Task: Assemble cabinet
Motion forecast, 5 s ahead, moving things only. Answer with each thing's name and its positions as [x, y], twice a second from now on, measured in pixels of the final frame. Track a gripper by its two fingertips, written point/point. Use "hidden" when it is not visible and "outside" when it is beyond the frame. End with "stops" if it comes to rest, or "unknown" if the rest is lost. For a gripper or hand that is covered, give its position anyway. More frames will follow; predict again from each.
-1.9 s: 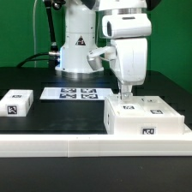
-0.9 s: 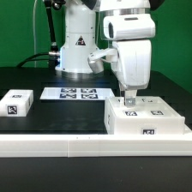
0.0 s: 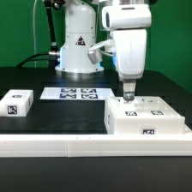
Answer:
gripper: [128, 99]/[124, 90] [126, 93]/[126, 86] [115, 93]/[133, 87] [109, 94]/[141, 87] [114, 93]/[151, 88] [118, 94]/[155, 90] [116, 99]/[152, 95] [119, 99]/[155, 95] [123, 101]/[158, 99] [117, 106]/[152, 104] [113, 109]/[148, 108]

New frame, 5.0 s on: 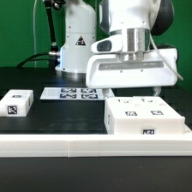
white cabinet body: [143, 116] [143, 116] [143, 116] [143, 116] [143, 116] [141, 115] [140, 115] [140, 111] [139, 108] [140, 106] [142, 103]
white cabinet door with handle: [129, 108] [129, 108] [129, 108] [129, 108] [129, 108] [127, 107] [127, 106] [126, 101] [126, 99] [126, 98] [128, 96]
gripper: [113, 109]/[148, 108] [110, 114]/[145, 113] [109, 114]/[144, 113] [111, 116]/[146, 115] [114, 117]/[145, 116] [125, 117]/[134, 117] [129, 117]/[129, 117] [130, 107]/[130, 107] [130, 97]/[130, 97] [130, 91]/[131, 91] [133, 83]/[133, 83]

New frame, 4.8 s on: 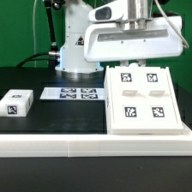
white cabinet body: [142, 103] [142, 103] [141, 101] [140, 100] [140, 100] [141, 100] [143, 99] [144, 99] [145, 100] [146, 101] [147, 103]
white cabinet door with handle: [128, 97] [128, 96] [127, 96] [126, 96] [126, 96] [128, 95] [130, 95] [131, 94] [132, 97] [133, 102] [133, 107]
gripper: [134, 82]/[134, 82] [133, 83]/[133, 83] [133, 74]/[133, 74] [134, 74]/[134, 74] [133, 72]/[133, 72] [136, 70]/[136, 70] [137, 67]/[137, 67] [140, 65]/[140, 65] [139, 64]/[139, 64] [137, 60]/[137, 60] [130, 62]/[144, 60]

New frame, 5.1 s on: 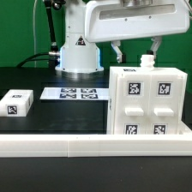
gripper: [125, 62]/[148, 60] [114, 66]/[151, 62] [88, 73]/[123, 70] [83, 73]/[119, 70] [52, 76]/[87, 74] [34, 77]/[70, 75] [6, 83]/[41, 83] outside/[33, 88] outside/[32, 95] [1, 98]/[30, 99] [4, 98]/[27, 99]

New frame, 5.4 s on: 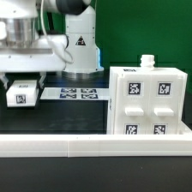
white cabinet top block: [23, 93] [43, 70] [86, 44] [92, 43] [103, 39] [129, 35] [142, 42] [148, 46] [153, 48] [157, 49] [155, 48]
gripper: [10, 90]/[34, 89] [37, 60]/[62, 59] [77, 38]/[105, 38] [81, 38]/[110, 38] [88, 36]/[117, 35] [116, 29]/[148, 28] [125, 38]/[158, 38] [120, 42]/[153, 42] [124, 42]/[158, 42] [135, 43]/[170, 42] [131, 43]/[166, 42]

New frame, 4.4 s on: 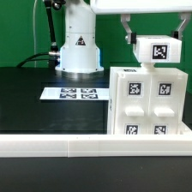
white cabinet top block: [157, 49] [156, 49] [154, 48] [153, 47] [151, 47] [149, 47] [148, 46] [146, 45] [147, 46] [150, 50] [150, 57]
gripper: [136, 43]/[170, 42] [131, 43]/[166, 42] [135, 42]/[169, 41] [131, 43]/[165, 41] [130, 43]/[165, 41] [131, 43]/[165, 41] [131, 43]/[165, 40] [129, 43]/[164, 40] [128, 44]/[162, 40] [130, 45]/[164, 43] [129, 53]/[162, 52]

